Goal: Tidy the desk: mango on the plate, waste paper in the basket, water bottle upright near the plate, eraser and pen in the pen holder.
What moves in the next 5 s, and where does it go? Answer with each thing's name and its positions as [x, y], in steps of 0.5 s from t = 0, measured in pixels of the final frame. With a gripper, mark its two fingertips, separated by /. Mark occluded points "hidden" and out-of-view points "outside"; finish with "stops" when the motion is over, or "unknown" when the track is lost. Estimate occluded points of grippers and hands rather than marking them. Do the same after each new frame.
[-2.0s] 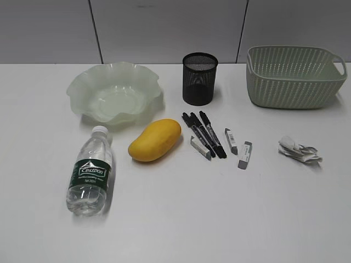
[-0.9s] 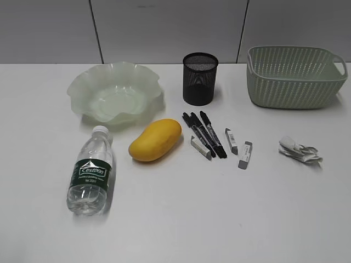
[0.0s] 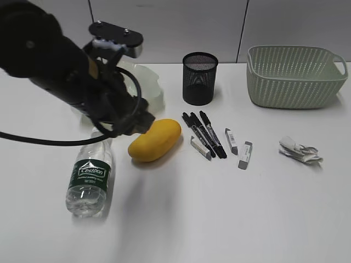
yellow mango: [155, 140] [156, 139] [162, 138] [149, 100] [122, 45] [125, 78] [121, 97] stops
robot's left gripper: [123, 116]/[146, 127] [148, 130]/[173, 146] [146, 136]/[169, 156] [147, 123]/[168, 140] [102, 65]/[125, 73] [106, 88]/[129, 97] [93, 72]/[118, 80] outside/[1, 67] outside stops

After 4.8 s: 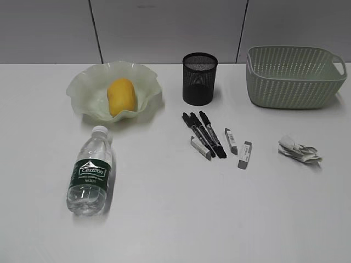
crumpled waste paper: [300, 151] [300, 151] [300, 152] [304, 99] [296, 59] hidden hidden hidden hidden hidden hidden
water bottle with green label: [90, 172] [90, 172] [90, 172] [90, 172] [90, 172] [90, 172] [90, 172] [90, 172] [90, 172] [89, 165] [82, 112]
robot's left gripper: outside outside outside outside outside outside outside outside [65, 141]/[95, 145] [82, 161]/[111, 163] [73, 88]/[98, 93]
robot's right gripper: outside outside [283, 145]/[305, 135] [294, 108]/[295, 107] [292, 40]/[304, 35] [317, 64]/[345, 57] outside outside stops

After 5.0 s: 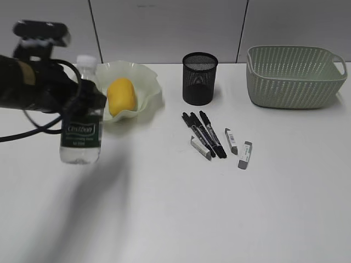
water bottle with green label: [83, 112] [70, 103] [83, 116] [82, 122] stops
black marker pen: [213, 134] [213, 134] [213, 134] [213, 134] [213, 134] [213, 134] [213, 134] [213, 134] [213, 135] [214, 121] [213, 4]
robot's left gripper: [76, 96]/[100, 100] [64, 86]/[86, 92] [76, 100]/[96, 106] [61, 59]/[90, 69] outside outside stops
robot's right gripper: outside outside outside outside outside outside [310, 114]/[332, 108] [216, 108]/[232, 103] [202, 122]/[214, 118] [200, 109]/[205, 108] outside

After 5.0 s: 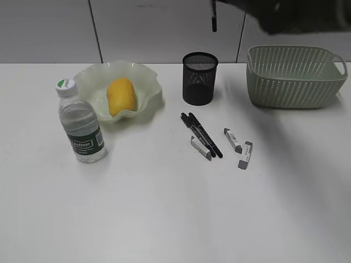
black marker pen: [213, 4] [207, 42] [202, 71] stops
black marker pen: [198, 134] [198, 134] [198, 134] [198, 134] [198, 134] [198, 134] [198, 134] [197, 135] [196, 135] [195, 134] [219, 70]
grey and white eraser: [201, 148] [201, 148] [201, 148] [201, 148] [201, 148] [201, 148] [201, 148] [200, 148] [197, 150] [181, 150] [177, 150]
robot's left gripper: outside outside outside outside [31, 69]/[46, 75] [205, 96]/[228, 96] [186, 121]/[202, 120] [183, 122]/[196, 120] [183, 125]/[192, 124] [190, 122]/[195, 121] [203, 57]/[209, 56]
robot's right gripper: outside [195, 36]/[207, 34] [232, 39]/[253, 32] outside outside stops

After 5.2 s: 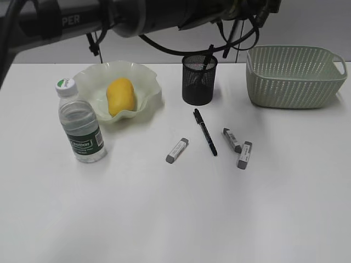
black marker pen: [233, 32] [216, 32] [211, 33] [216, 35] [214, 52] [210, 63] [206, 70] [203, 75] stops
robot's left gripper: outside [212, 12]/[216, 13] [216, 15]/[220, 17] [224, 15]/[228, 17] [225, 30]/[231, 34] [222, 24]/[235, 33] outside [42, 30]/[60, 38] outside stops

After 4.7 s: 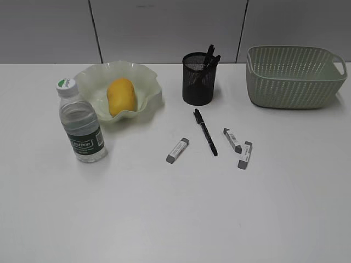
black marker pen: [203, 72] [203, 72] [203, 72] [203, 72] [203, 72] [203, 72] [203, 72] [203, 72] [202, 75] [202, 78] [202, 79]
black marker pen: [203, 75] [203, 75] [203, 75] [203, 75] [203, 75] [203, 75] [203, 75] [203, 75] [202, 77] [202, 80] [202, 82]
black marker pen: [205, 131] [205, 131] [205, 131] [205, 99] [205, 56] [205, 13] [197, 43] [196, 61] [196, 69] [195, 70] [195, 76]
black mesh pen holder: [199, 78] [199, 78] [199, 78] [199, 78] [199, 78] [199, 78] [199, 78] [199, 79] [199, 81] [199, 84] [199, 86]
robot's right gripper: outside [294, 142]/[313, 136] [212, 117]/[232, 112] [194, 123]/[208, 119] [193, 106]/[197, 106] outside [192, 32]/[197, 31] [195, 57]/[200, 56] [193, 57]/[198, 57] [192, 59]/[197, 58] [184, 60]/[205, 55]

